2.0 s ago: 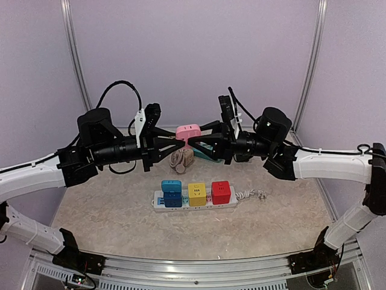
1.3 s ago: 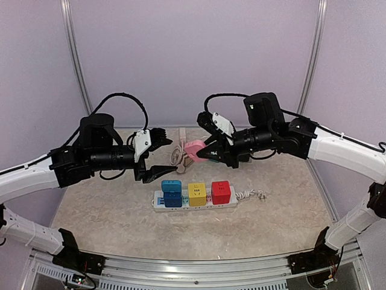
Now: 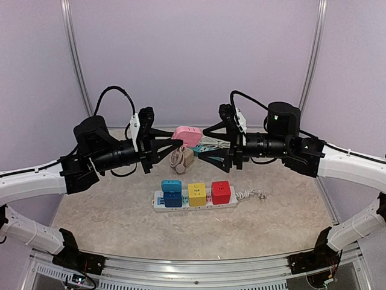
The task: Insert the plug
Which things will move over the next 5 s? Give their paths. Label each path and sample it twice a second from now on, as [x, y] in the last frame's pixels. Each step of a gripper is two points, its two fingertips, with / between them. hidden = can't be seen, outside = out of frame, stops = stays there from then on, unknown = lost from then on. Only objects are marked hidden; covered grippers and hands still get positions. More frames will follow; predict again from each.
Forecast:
pink plug adapter: [187, 137] [188, 141] [192, 158] [198, 177] [199, 178] [198, 179] [202, 180] [210, 181] [225, 181] [224, 178] [223, 178]
robot's left gripper: [179, 136]/[181, 140] [181, 135]/[182, 139] [177, 151]/[184, 172] [187, 166]/[189, 181] [193, 170]/[194, 176] [192, 178]/[193, 181] [192, 178]/[193, 181] [199, 178]/[199, 182] [219, 180]/[220, 183] [218, 177]/[219, 180] [217, 176]/[218, 179]
robot's right gripper: [199, 155]/[204, 133] [197, 142]/[197, 140] [203, 168]/[204, 165] [207, 181]/[207, 178] [207, 177]/[207, 174] [204, 183]/[204, 180] [205, 183]/[205, 179] [208, 182]/[208, 179] [228, 184]/[229, 181] [227, 181]/[227, 178] [226, 180]/[226, 176]

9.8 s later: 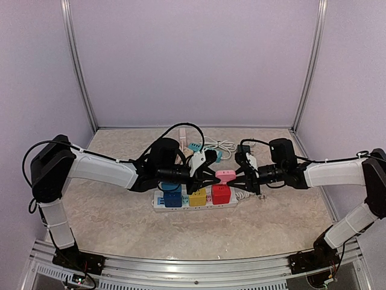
pink plug adapter: [226, 177] [224, 179] [223, 179] [224, 179] [224, 180] [225, 181] [226, 182] [226, 185] [226, 188] [225, 190] [226, 194]
robot's left gripper: [217, 176]/[218, 179] [217, 178]/[218, 181] [215, 179]/[216, 182] [216, 179]/[216, 182] [216, 179]/[217, 182] [216, 180]/[217, 183] [218, 182]/[219, 185] [218, 185]/[218, 188] [218, 187]/[219, 190] [218, 190]/[218, 193] [218, 190]/[218, 208]
robot's right gripper: [228, 184]/[228, 178] [228, 184]/[228, 181] [226, 184]/[226, 181] [226, 184]/[226, 180] [226, 185]/[226, 181] [226, 185]/[226, 181] [227, 188]/[227, 184] [227, 190]/[227, 184] [226, 193]/[226, 182] [224, 191]/[225, 187] [225, 194]/[226, 190]

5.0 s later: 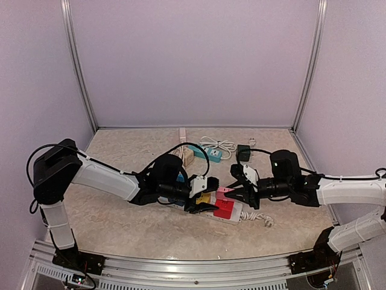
pink plug adapter: [226, 194] [227, 196] [228, 194] [228, 187] [229, 181] [226, 179] [220, 181] [221, 181] [226, 182] [228, 184] [230, 189]
robot's left gripper: [218, 190]/[218, 208] [218, 193]/[218, 210] [220, 191]/[220, 203] [223, 189]/[223, 192] [223, 182]/[223, 186] [222, 176]/[222, 179] [213, 181]/[214, 184] [216, 187]/[216, 191] [218, 186]/[219, 189] [224, 181]/[224, 184] [224, 189]/[225, 193]
robot's right gripper: [225, 195]/[226, 191] [227, 199]/[227, 195] [228, 193]/[229, 189] [229, 190]/[229, 186] [230, 194]/[231, 181] [231, 195]/[232, 183] [238, 191]/[242, 177] [252, 185]/[259, 166] [248, 192]/[254, 175] [235, 198]/[239, 181] [233, 193]/[234, 186]

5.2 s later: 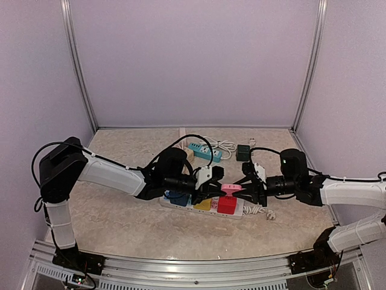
pink plug adapter: [231, 190] [230, 190] [229, 190] [232, 183] [232, 183] [232, 184] [233, 185] [233, 183] [232, 180] [231, 181] [231, 185]
robot's left gripper: [224, 189]/[224, 193] [224, 190]/[224, 193] [222, 190]/[223, 193] [225, 182]/[225, 184] [225, 183]/[226, 186] [225, 184]/[226, 187] [225, 183]/[226, 186] [226, 183]/[226, 186] [224, 180]/[225, 183] [226, 180]/[226, 183] [223, 185]/[223, 188]
robot's right gripper: [233, 194]/[234, 185] [233, 192]/[233, 188] [232, 192]/[232, 189] [231, 197]/[232, 185] [230, 196]/[231, 189] [230, 197]/[230, 191] [230, 200]/[230, 192] [231, 200]/[231, 191] [239, 195]/[240, 188] [238, 194]/[239, 186] [240, 192]/[242, 181]

